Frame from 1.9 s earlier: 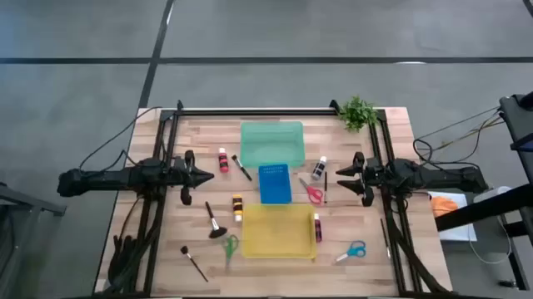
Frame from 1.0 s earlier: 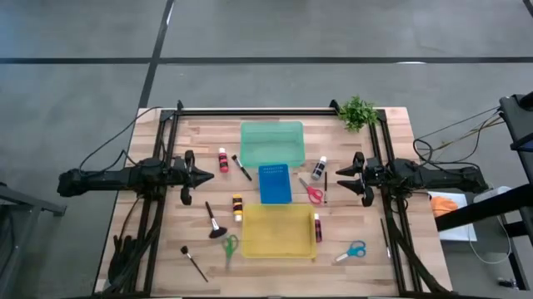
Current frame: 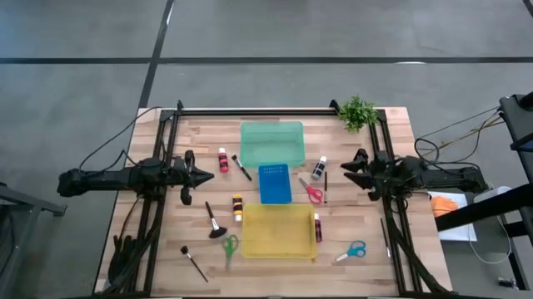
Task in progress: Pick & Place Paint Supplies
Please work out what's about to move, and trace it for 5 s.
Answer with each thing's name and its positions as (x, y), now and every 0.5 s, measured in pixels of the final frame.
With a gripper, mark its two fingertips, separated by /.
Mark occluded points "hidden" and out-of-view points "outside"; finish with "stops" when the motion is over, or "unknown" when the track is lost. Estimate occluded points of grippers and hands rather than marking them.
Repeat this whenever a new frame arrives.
robot's left gripper: (214, 177)/(214, 178) (214, 177)/(214, 178) (212, 167)/(212, 168) (181, 136)/(180, 137) (194, 114)/(195, 127) (201, 110)/(203, 122) (203, 109)/(205, 120) (215, 112)/(217, 123) (226, 111)/(228, 122) (230, 112)/(232, 123) (230, 114)/(232, 125)
robot's right gripper: (343, 173)/(340, 166) (365, 150)/(358, 146) (394, 138)/(387, 131) (363, 134)/(361, 126) (363, 175)/(362, 168) (358, 218)/(358, 210) (335, 226)/(336, 218) (325, 163)/(331, 154) (328, 138)/(337, 139) (318, 153)/(326, 156) (322, 159)/(330, 162)

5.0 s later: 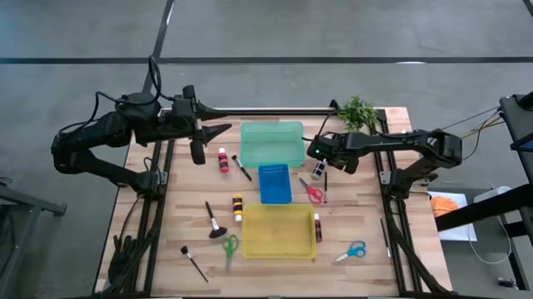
black paint bottle: (319, 168) (319, 168) (319, 168) (319, 169) (320, 164) (304, 152) (311, 182) (310, 199) (297, 208) (289, 210) (285, 209)
robot's left gripper: (230, 114)/(232, 125) (231, 113)/(233, 124) (231, 113)/(233, 124) (231, 113)/(233, 124) (231, 114)/(233, 125) (238, 128)/(239, 139) (257, 155)/(255, 167) (282, 173)/(275, 187) (289, 184)/(280, 198) (281, 193)/(271, 206) (281, 194)/(271, 207)
robot's right gripper: (322, 159)/(330, 162) (319, 158)/(327, 162) (319, 159)/(327, 163) (320, 160)/(326, 163) (319, 152)/(324, 154) (300, 139)/(303, 138) (301, 168)/(299, 164) (299, 190)/(296, 187) (286, 202)/(282, 199) (276, 206)/(273, 203) (274, 203)/(270, 199)

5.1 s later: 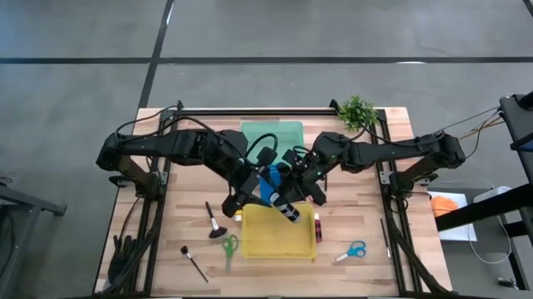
black paint bottle: (285, 208) (285, 208) (285, 208) (281, 206) (269, 201) (265, 185) (269, 174) (272, 168) (269, 175) stops
robot's left gripper: (281, 194)/(271, 207) (282, 195)/(272, 208) (281, 197)/(275, 205) (280, 198)/(275, 205) (267, 194)/(262, 202) (265, 176)/(261, 183) (271, 168)/(268, 175) (273, 168)/(271, 175) (272, 170)/(270, 176) (271, 169)/(269, 177) (266, 154)/(263, 169)
robot's right gripper: (273, 203)/(270, 199) (273, 201)/(269, 198) (273, 201)/(269, 198) (273, 199)/(267, 194) (277, 199)/(270, 191) (294, 202)/(293, 193) (306, 207)/(307, 197) (308, 210)/(309, 199) stops

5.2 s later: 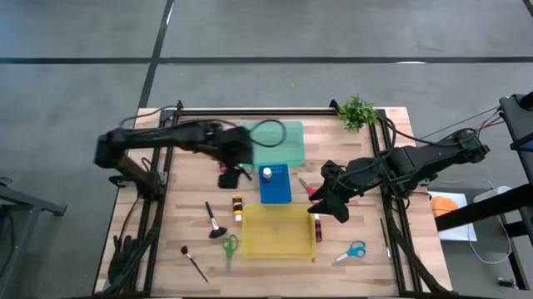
red paint bottle: (223, 160) (223, 160) (224, 160) (224, 161) (220, 161) (219, 161) (222, 166) (228, 176) (233, 188) (241, 194) (242, 194)
robot's left gripper: (243, 157)/(242, 172) (207, 152)/(216, 154) (214, 147)/(223, 147) (216, 151)/(225, 152) (214, 165)/(224, 165) (214, 167)/(224, 165) (219, 169)/(224, 169) (223, 188)/(222, 190) (230, 201)/(226, 206) (237, 203)/(233, 209) (239, 202)/(234, 208)
robot's right gripper: (308, 211)/(309, 200) (305, 209)/(306, 198) (302, 204)/(303, 194) (302, 203)/(303, 192) (302, 203)/(303, 192) (302, 203)/(303, 192) (302, 203)/(302, 192) (293, 182)/(294, 171) (257, 185)/(253, 172) (251, 195)/(246, 181) (251, 197)/(247, 183)

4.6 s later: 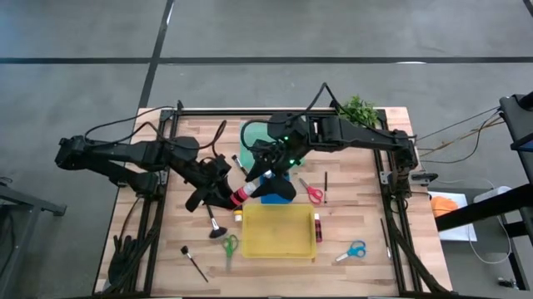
red paint bottle: (242, 194) (242, 194) (241, 193) (241, 193) (264, 189) (283, 185) (280, 179) stops
robot's left gripper: (237, 203)/(233, 209) (239, 202)/(234, 208) (239, 202)/(235, 208) (236, 205)/(231, 212) (218, 199)/(215, 211) (215, 178)/(217, 191) stops
robot's right gripper: (253, 197)/(248, 182) (251, 196)/(247, 184) (248, 193)/(245, 186) (247, 192)/(246, 186) (277, 188)/(277, 182) (282, 185)/(283, 180) (280, 176)/(281, 172) (279, 174)/(280, 169) (280, 171)/(281, 166) (279, 173)/(280, 168) (279, 175)/(280, 169)

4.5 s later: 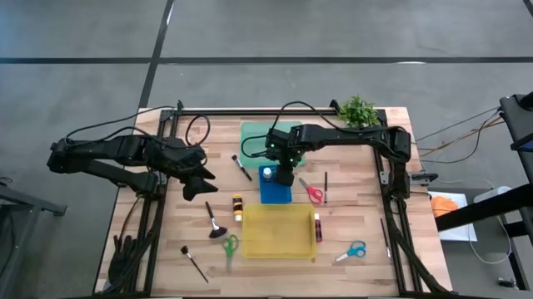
yellow paint bottle: (237, 208) (237, 208) (237, 208) (237, 208) (237, 208) (237, 208) (237, 208) (236, 208) (230, 211) (224, 202) (239, 187)
robot's left gripper: (215, 178)/(217, 190) (215, 178)/(217, 190) (215, 178)/(217, 190) (215, 178)/(217, 191) (219, 190)/(213, 206) (235, 188)/(225, 198) (242, 195)/(231, 203) (236, 197)/(226, 205) (226, 200)/(221, 205) (219, 193)/(215, 200) (236, 183)/(235, 191)
robot's right gripper: (279, 173)/(280, 168) (279, 175)/(280, 169) (277, 175)/(279, 166) (276, 172)/(279, 162) (284, 158)/(287, 148) (296, 145)/(301, 135) (297, 148)/(302, 138) (297, 148)/(303, 138) (297, 147)/(303, 137) (292, 153)/(296, 142) (273, 174)/(275, 161)

